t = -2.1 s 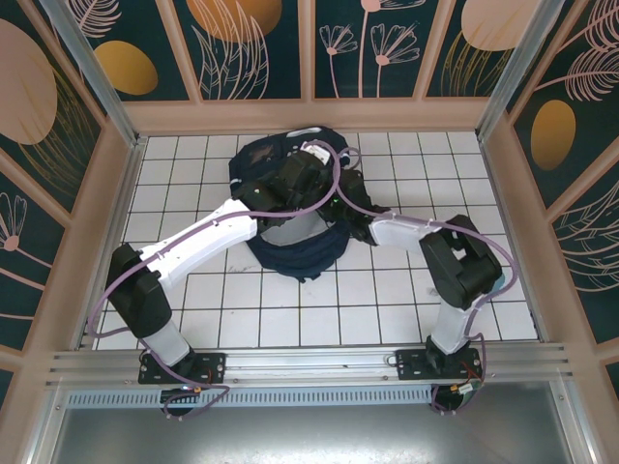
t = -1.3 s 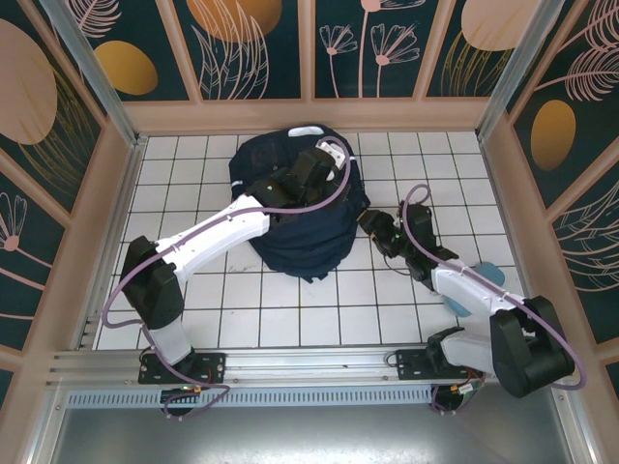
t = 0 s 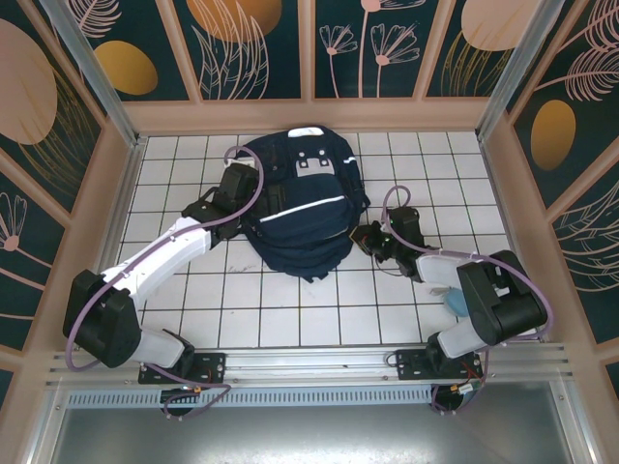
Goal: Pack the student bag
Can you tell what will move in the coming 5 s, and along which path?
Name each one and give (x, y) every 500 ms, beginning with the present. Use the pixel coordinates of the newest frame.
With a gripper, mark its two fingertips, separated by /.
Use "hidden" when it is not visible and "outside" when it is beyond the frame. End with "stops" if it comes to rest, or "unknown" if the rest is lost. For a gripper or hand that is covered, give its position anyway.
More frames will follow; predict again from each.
navy blue backpack: (302, 199) (314, 196) (313, 196) (312, 196) (312, 196) (312, 196) (309, 194) stops
left gripper: (286, 204)/(283, 188) (289, 223)/(288, 216) (289, 243)/(296, 232) (291, 249)/(299, 238) (287, 244)/(294, 233) (284, 242)/(290, 231) (297, 252)/(302, 240) (289, 246)/(295, 235) (284, 245)/(291, 234) (281, 246)/(289, 236) (279, 247)/(286, 237)
right gripper: (349, 237)/(357, 227) (382, 208)/(391, 198) (382, 200)/(391, 189) (373, 198)/(382, 187) (350, 210)/(358, 198) (333, 217)/(340, 206) (324, 216)/(329, 207) stops

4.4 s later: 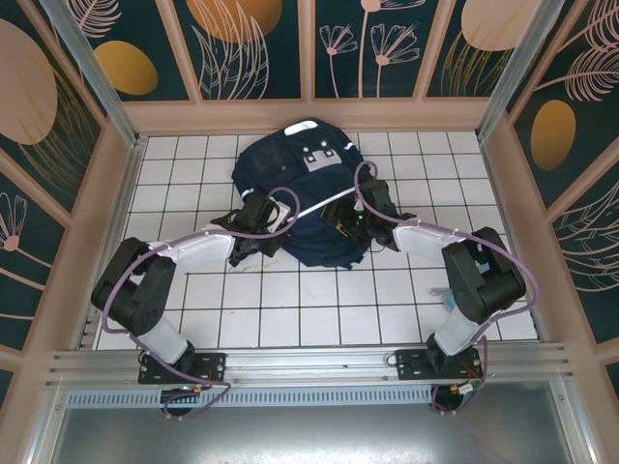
navy blue backpack: (309, 193) (309, 193) (305, 186) (305, 186) (305, 186) (305, 185) (305, 183) (299, 180) (294, 183) (289, 186) (287, 188)
left gripper: (281, 246)/(289, 236) (279, 246)/(286, 236) (281, 251)/(287, 240) (279, 236)/(284, 225) (283, 232)/(290, 221) (281, 236)/(289, 225) (277, 231)/(283, 221) (290, 231)/(294, 218) (289, 229)/(290, 216) (288, 228)/(286, 214) (288, 225)/(284, 212)
right gripper: (322, 216)/(326, 208) (322, 216)/(326, 208) (318, 206)/(324, 196) (320, 204)/(327, 193) (322, 204)/(328, 193) (322, 203)/(328, 192) (322, 201)/(328, 191) (317, 197)/(322, 187) (315, 214)/(317, 202) (313, 230)/(312, 218) (313, 238)/(310, 225)

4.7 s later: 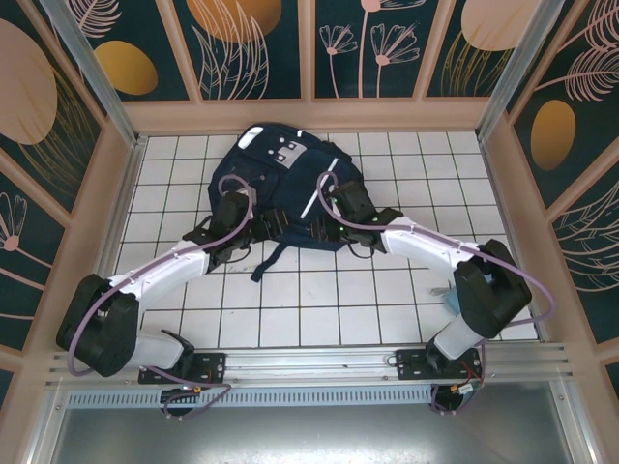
left gripper: (287, 227)/(284, 214) (289, 223)/(284, 212) (290, 221)/(284, 212) (289, 221)/(285, 214) (289, 210)/(286, 207) (289, 206)/(286, 203) (289, 206)/(286, 203) (289, 207)/(285, 203) (291, 210)/(286, 205) (294, 213)/(287, 207) (296, 216)/(289, 208)
right gripper: (312, 237)/(310, 224) (314, 238)/(310, 226) (314, 236)/(312, 225) (315, 234)/(313, 222) (318, 231)/(316, 220) (318, 233)/(315, 222) (312, 234)/(310, 221) (308, 233)/(306, 219) (308, 227)/(308, 215) (308, 222)/(310, 210) (309, 218)/(311, 206)

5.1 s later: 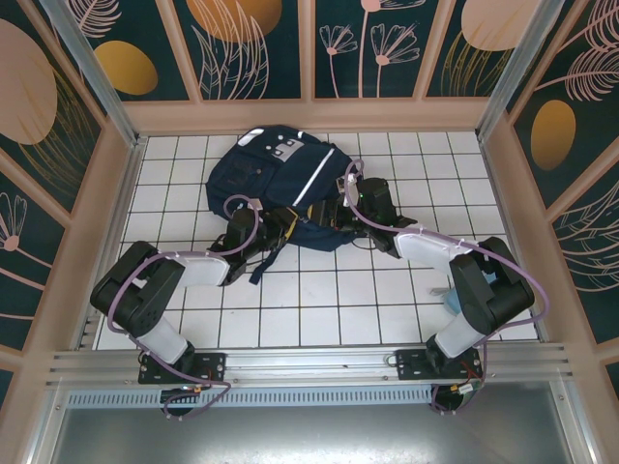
navy blue backpack: (285, 188) (285, 188) (285, 188) (287, 188) (289, 188) (289, 188) (287, 188) (285, 189) (279, 193) (275, 198) (274, 199)
left gripper: (297, 217)/(289, 209) (299, 217)/(291, 210) (299, 214)/(291, 207) (301, 213)/(293, 207) (302, 214)/(294, 208) (300, 214)/(293, 208) (295, 217)/(289, 211) (291, 219)/(284, 214) (266, 218)/(258, 212) (236, 213)/(228, 205) (253, 223)/(243, 216)
right gripper: (309, 218)/(311, 206) (309, 220)/(311, 209) (309, 228)/(309, 216) (302, 231)/(303, 218) (299, 231)/(302, 218) (303, 229)/(306, 218) (320, 228)/(322, 220) (338, 227)/(339, 222) (322, 232)/(321, 226) (291, 247)/(288, 237) (282, 251)/(279, 240)

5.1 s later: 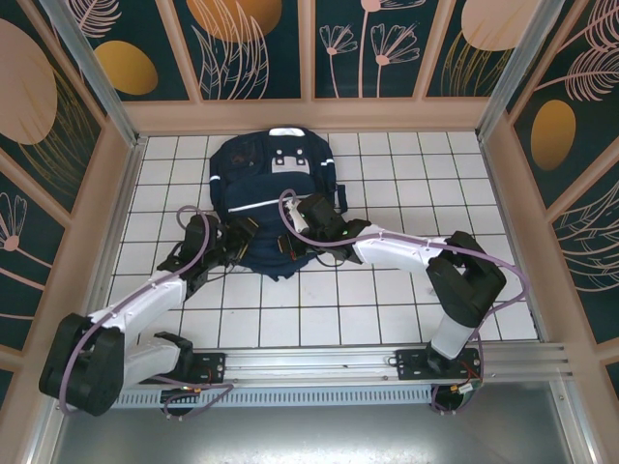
left gripper: (258, 226)/(249, 218) (253, 236)/(250, 232) (253, 236)/(250, 232) (253, 236)/(250, 232) (252, 237)/(249, 233) (255, 234)/(246, 224) (251, 218)/(243, 206) (238, 214)/(229, 203) (240, 214)/(234, 206) stops
right gripper: (281, 251)/(279, 240) (308, 247)/(306, 243) (325, 218)/(323, 214) (325, 208)/(323, 203) (323, 196)/(322, 191) (325, 195)/(325, 182) (322, 211)/(320, 198) (317, 206)/(316, 193) (314, 211)/(312, 199) (314, 217)/(311, 206) (317, 223)/(312, 213)

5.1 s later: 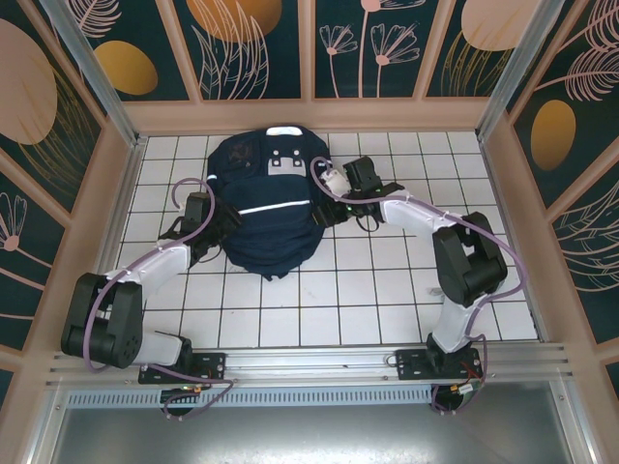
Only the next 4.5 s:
right gripper: (317, 224)/(312, 215) (315, 229)/(309, 219) (317, 221)/(311, 211) (316, 216)/(311, 205) (315, 213)/(309, 202) (314, 211)/(308, 200) (315, 211)/(310, 201) (316, 211)/(313, 205) (307, 232)/(304, 227) (287, 249)/(283, 244)

